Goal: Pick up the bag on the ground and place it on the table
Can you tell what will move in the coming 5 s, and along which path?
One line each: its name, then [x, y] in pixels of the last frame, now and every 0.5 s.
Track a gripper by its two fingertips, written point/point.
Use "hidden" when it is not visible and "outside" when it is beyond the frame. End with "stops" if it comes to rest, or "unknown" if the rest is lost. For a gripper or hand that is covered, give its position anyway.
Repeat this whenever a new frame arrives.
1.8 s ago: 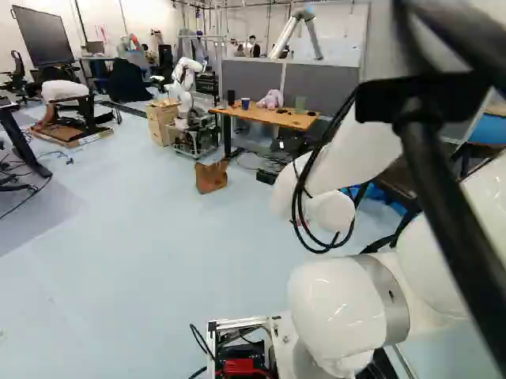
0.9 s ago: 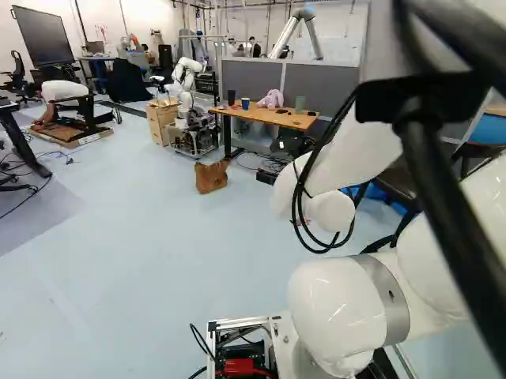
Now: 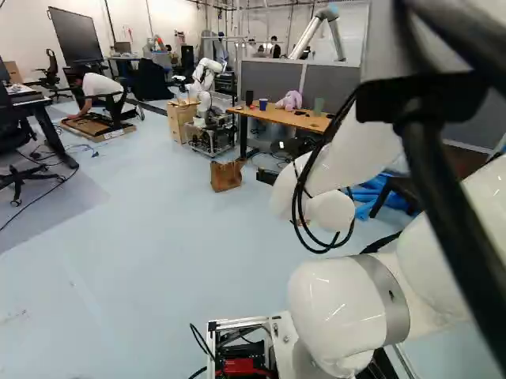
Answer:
brown paper bag: [227, 175] [237, 176] [238, 178] [238, 180] [239, 182] [239, 185] [239, 188] [240, 191] [240, 195] [241, 199] [242, 204]

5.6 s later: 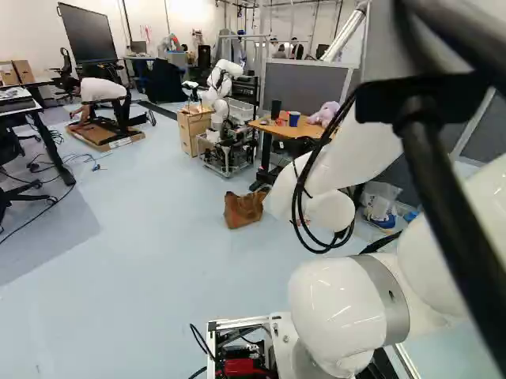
brown paper bag: [244, 209] [245, 214] [247, 220] [248, 225] [250, 232] [251, 239] [253, 246] [255, 254] [257, 261] stops

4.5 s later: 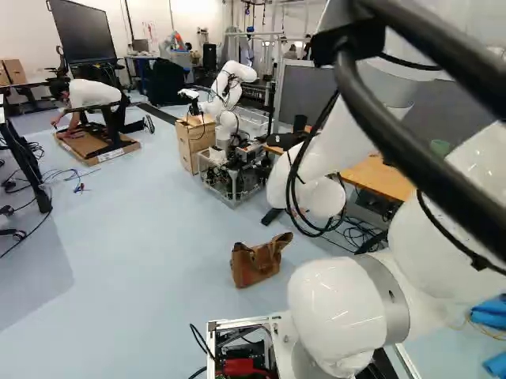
robot's right gripper: [260, 167]/[294, 166] [258, 165]/[289, 164] [256, 165]/[286, 165] [255, 171]/[283, 171] [253, 181]/[280, 182] [253, 192]/[280, 194] [252, 203]/[279, 206] [251, 215]/[278, 218] [251, 222]/[277, 225] [250, 229]/[276, 228] [251, 236]/[274, 230]

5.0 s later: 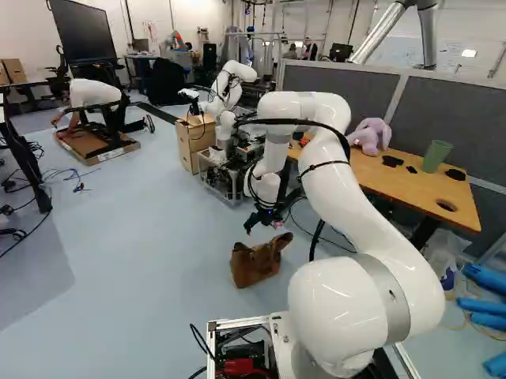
robot's right gripper: [251, 236]/[274, 230] [252, 243]/[272, 232] [253, 250]/[269, 234] [256, 256]/[265, 237] [258, 261]/[262, 240] [259, 266]/[260, 244] [259, 268]/[259, 249] [259, 263]/[259, 258] [259, 258]/[259, 257] [260, 254]/[260, 253] [260, 250]/[260, 249]

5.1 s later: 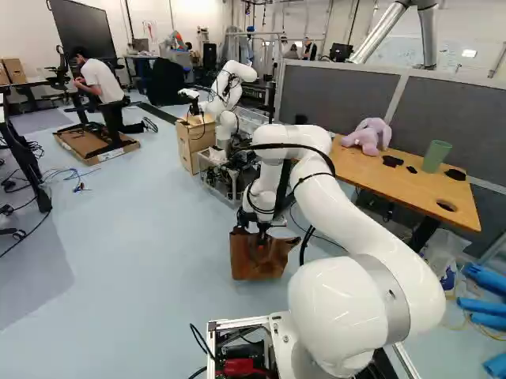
brown paper bag: [260, 255] [260, 251] [261, 247] [262, 242] [262, 238] [263, 234] [263, 229] [264, 224] [265, 219] [265, 212] [265, 206]
robot's right gripper: [260, 249]/[260, 248] [260, 244]/[260, 244] [261, 240]/[261, 239] [261, 235]/[261, 234] [262, 230]/[262, 230] [262, 226]/[262, 225] [263, 220]/[263, 220] [264, 215]/[264, 214] [264, 209]/[264, 209] [264, 202]/[264, 202] [264, 197]/[264, 196]

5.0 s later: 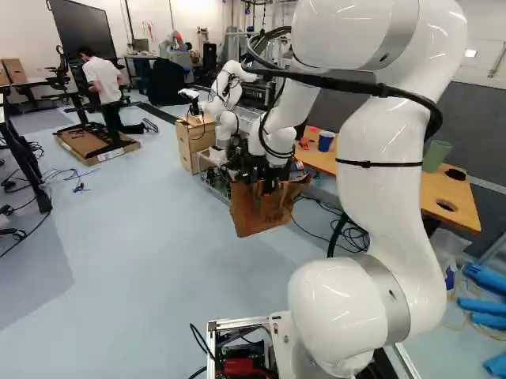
brown paper bag: [265, 206] [265, 201] [265, 195] [266, 189] [266, 184] [266, 176] [266, 170] [267, 163] [268, 155] [269, 147] [270, 137]
robot's right gripper: [264, 197]/[264, 196] [264, 192]/[264, 191] [265, 187]/[264, 186] [265, 181]/[265, 180] [265, 175]/[265, 175] [265, 170]/[265, 169] [265, 164]/[265, 163] [266, 158]/[266, 158] [267, 151]/[267, 151] [268, 144]/[268, 144] [269, 135]/[268, 134]

